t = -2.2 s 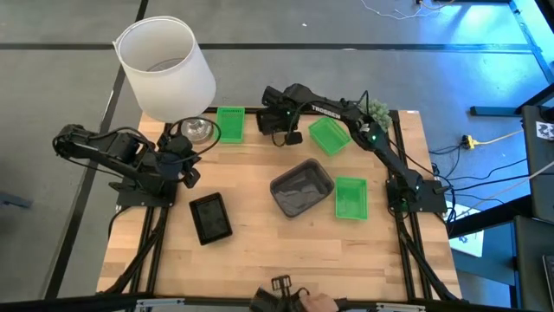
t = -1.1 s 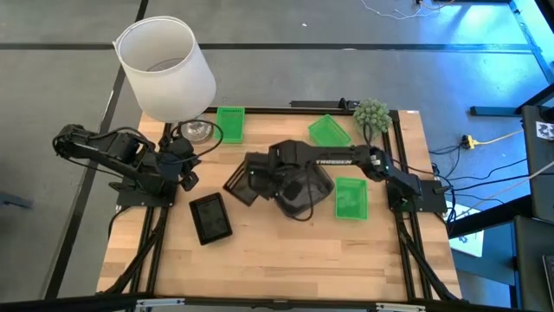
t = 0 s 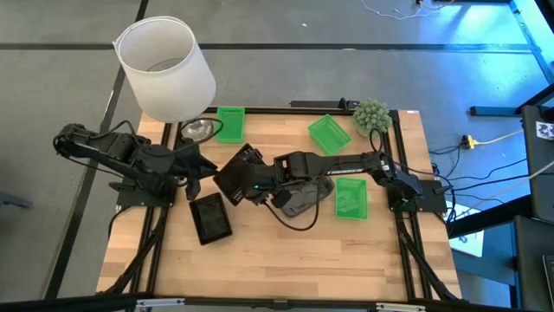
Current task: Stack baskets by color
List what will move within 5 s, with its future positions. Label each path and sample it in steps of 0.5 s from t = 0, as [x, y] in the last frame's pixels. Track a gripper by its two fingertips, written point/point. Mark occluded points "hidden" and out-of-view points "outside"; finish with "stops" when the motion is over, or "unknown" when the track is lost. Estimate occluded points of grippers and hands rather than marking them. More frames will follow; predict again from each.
black plastic basket: [239, 175] [238, 173] [241, 172] [241, 172] [241, 172] [241, 172] [240, 174] [238, 179] [235, 184] [229, 187] [223, 191]
robot's left gripper: [219, 169]/[220, 173] [217, 159]/[218, 163] [227, 168]/[228, 172] [231, 166]/[232, 171] [226, 161]/[227, 166] [223, 163]/[225, 167] [227, 170]/[229, 174] [229, 174]/[229, 174] [228, 179]/[228, 179] [223, 183]/[223, 183] [206, 188]/[206, 188]
robot's right gripper: [255, 178]/[255, 178] [258, 180]/[258, 180] [260, 179]/[260, 179] [260, 179]/[260, 179] [260, 179]/[260, 179] [259, 179]/[259, 179] [260, 179]/[260, 179] [259, 183]/[259, 183] [257, 192]/[256, 189] [258, 196]/[255, 192] [258, 199]/[255, 195]

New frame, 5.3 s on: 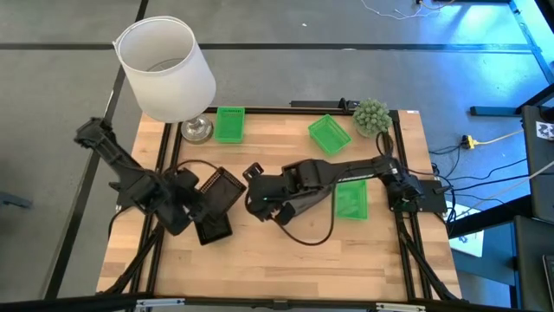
black plastic basket: [220, 193] [218, 207] [212, 211] [209, 213] [214, 210] [214, 215] [219, 213] [223, 207] [223, 203] [215, 217] [220, 216]
robot's left gripper: [202, 195]/[202, 195] [201, 213]/[201, 213] [195, 221]/[196, 221] [191, 213]/[191, 213] [198, 210]/[198, 210] [196, 216]/[196, 216] [206, 216]/[206, 216] [205, 207]/[205, 207] [201, 209]/[201, 209] [194, 219]/[194, 219] [201, 221]/[201, 221]
robot's right gripper: [256, 200]/[253, 196] [261, 192]/[258, 187] [259, 191]/[256, 186] [257, 191]/[255, 186] [257, 188]/[254, 183] [256, 185]/[254, 180] [256, 178]/[254, 173] [256, 174]/[254, 169] [253, 170]/[251, 165] [249, 169]/[247, 164] [246, 168]/[245, 163]

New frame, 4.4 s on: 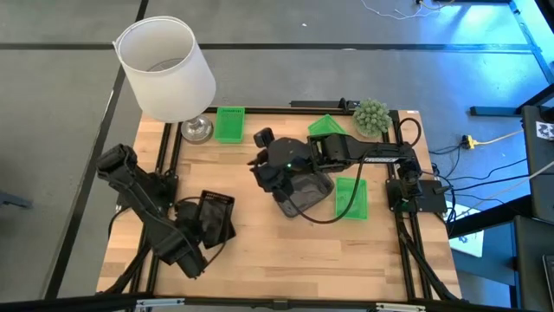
black plastic basket: [215, 217] [218, 217] [225, 214] [236, 213] [239, 209] [236, 208] [232, 208] [229, 206] stops
black plastic basket: [214, 222] [218, 220] [226, 218] [233, 218] stops
robot's left gripper: [194, 219]/[194, 219] [198, 221]/[198, 221] [208, 221]/[208, 221] [222, 222]/[222, 222] [225, 216]/[225, 216] [221, 216]/[221, 216] [216, 213]/[216, 213] [211, 212]/[211, 212] stops
robot's right gripper: [251, 169]/[249, 164] [246, 168]/[245, 163] [246, 168]/[245, 163] [246, 168]/[245, 163] [249, 171]/[246, 167] [254, 186]/[251, 182] [256, 186]/[253, 184] [256, 191]/[253, 188] [265, 219]/[259, 215] [261, 215]/[254, 213] [255, 217]/[249, 215]

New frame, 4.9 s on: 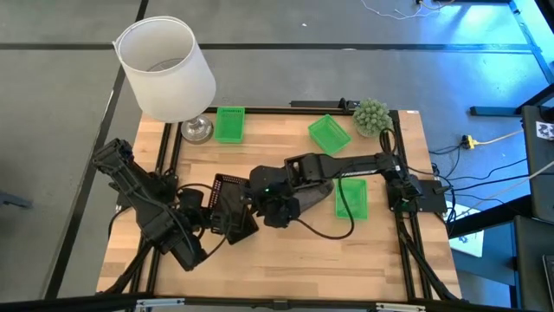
black plastic basket: [229, 203] [229, 204] [227, 206] [226, 208] [225, 208] [226, 206] [231, 213] [235, 224] [235, 219] stops
robot's left gripper: [211, 208]/[211, 208] [212, 210]/[212, 210] [211, 213]/[211, 213] [211, 213]/[211, 213] [209, 216]/[209, 216] [204, 217]/[208, 218] [208, 217]/[212, 219] stops
robot's right gripper: [257, 217]/[251, 215] [250, 217]/[244, 215] [247, 220]/[241, 219] [240, 220]/[238, 220] [237, 217]/[237, 217] [237, 217]/[237, 217] [247, 219]/[247, 219] [253, 230]/[253, 230] [252, 219]/[252, 219] stops

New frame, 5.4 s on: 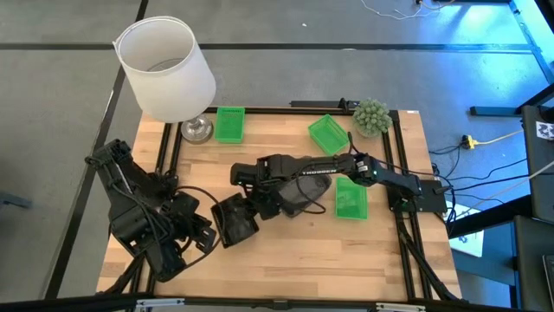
black plastic basket: [235, 220] [234, 219] [231, 221] [225, 217] stops
black plastic basket: [235, 219] [234, 219] [232, 220] [226, 217] stops
gray plastic container: [300, 187] [298, 185] [297, 185] [294, 189] [292, 189] stops
robot's left gripper: [208, 220]/[212, 222] [207, 220]/[212, 222] [208, 220]/[212, 222] [208, 221]/[212, 223] [208, 221]/[212, 223] [206, 221]/[210, 225] [200, 229]/[202, 235] [189, 240]/[191, 246] [182, 246]/[183, 252] stops
robot's right gripper: [249, 220]/[247, 221] [250, 220]/[247, 221] [247, 219]/[247, 219] [238, 210]/[238, 210] [237, 208]/[234, 208] [236, 187]/[233, 184] [241, 219]/[240, 213] [237, 229]/[235, 224] [235, 235]/[232, 231] stops

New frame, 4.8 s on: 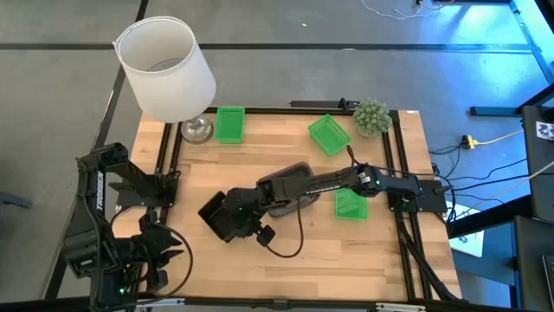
robot's left gripper: [182, 246]/[183, 252] [182, 246]/[183, 252] [184, 244]/[185, 251] [188, 241]/[190, 247] [217, 205]/[220, 210] [227, 166]/[231, 170] [233, 145]/[237, 148] [232, 139]/[235, 142] [236, 132]/[239, 135] [238, 126]/[240, 129] [243, 129]/[246, 132]
robot's right gripper: [237, 234]/[233, 231] [235, 233]/[232, 229] [229, 229]/[226, 224] [252, 184]/[252, 184] [296, 161]/[296, 161] [299, 155]/[300, 155] [311, 136]/[311, 135] [323, 138]/[324, 138] [317, 138]/[318, 137] [318, 135]/[323, 132] [320, 136]/[325, 132]

